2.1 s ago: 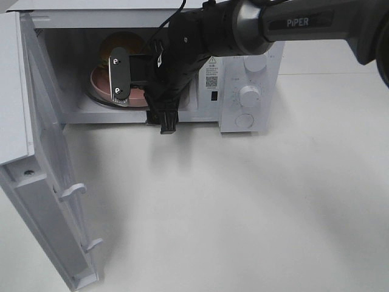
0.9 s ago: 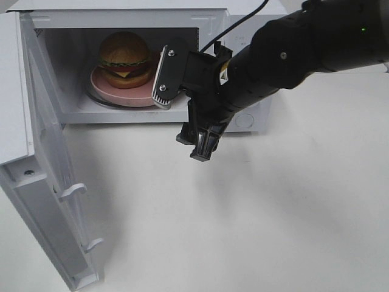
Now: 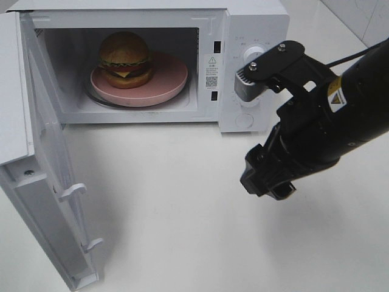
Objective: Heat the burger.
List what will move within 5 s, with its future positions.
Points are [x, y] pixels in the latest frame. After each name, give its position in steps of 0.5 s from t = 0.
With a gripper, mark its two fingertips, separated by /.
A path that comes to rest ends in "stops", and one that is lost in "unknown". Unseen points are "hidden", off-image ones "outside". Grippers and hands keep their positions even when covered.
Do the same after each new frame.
right gripper: [243, 181]/[267, 149] [289, 204]/[316, 170] outside outside outside outside outside outside outside outside outside

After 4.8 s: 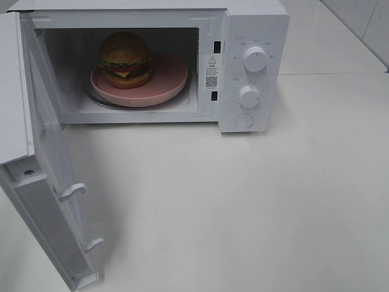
white microwave door: [43, 146] [43, 146] [43, 146] [43, 146] [43, 146] [51, 144] [78, 132] [112, 104] [123, 84] [123, 77] [123, 75]
left gripper: outside outside outside outside outside [13, 118]/[16, 125] [42, 106]/[45, 112] [87, 91]/[90, 96] [117, 71]/[121, 77] [134, 55]/[137, 60] [151, 56]/[154, 60]

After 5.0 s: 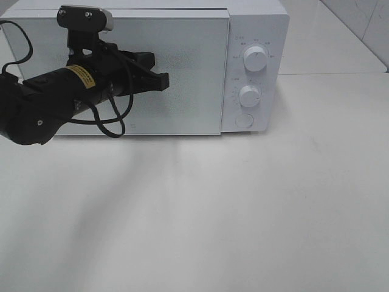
left gripper: [150, 56]/[154, 61] [160, 55]/[164, 60] [170, 87]/[176, 92] [173, 124]/[183, 129] [120, 116]/[131, 120] [74, 108]/[86, 113] outside outside outside outside outside

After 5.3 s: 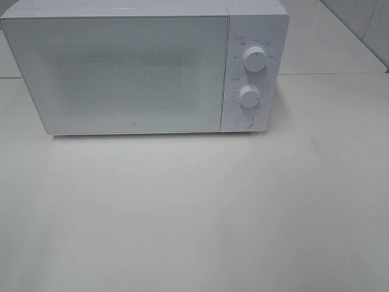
right gripper: outside outside outside outside outside outside outside outside [349, 84]/[382, 85] [327, 110]/[371, 121] [294, 125]/[343, 132]

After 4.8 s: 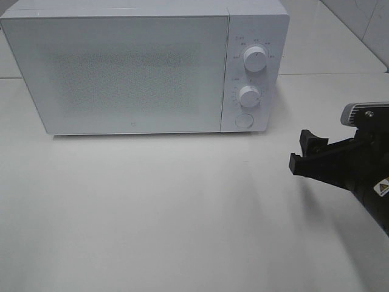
right gripper: [305, 131]/[353, 140] [278, 114]/[330, 121] [269, 134]/[319, 137] [250, 122]/[296, 123] [243, 108]/[285, 109] [235, 94]/[275, 95] [229, 85]/[270, 86] [227, 90]/[266, 91] [230, 92]/[263, 93] [236, 92]/[260, 94] [239, 92]/[259, 95]

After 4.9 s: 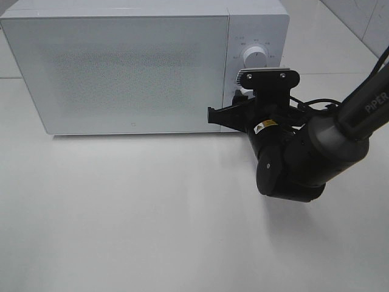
right gripper: [238, 92]/[260, 94] [242, 89]/[257, 101] [248, 85]/[250, 106] [252, 86]/[247, 106] [253, 86]/[246, 105] [254, 86]/[245, 105] [253, 85]/[246, 106] [252, 83]/[245, 113] [256, 88]/[252, 127] [263, 90]/[269, 125] [254, 122]/[263, 133]

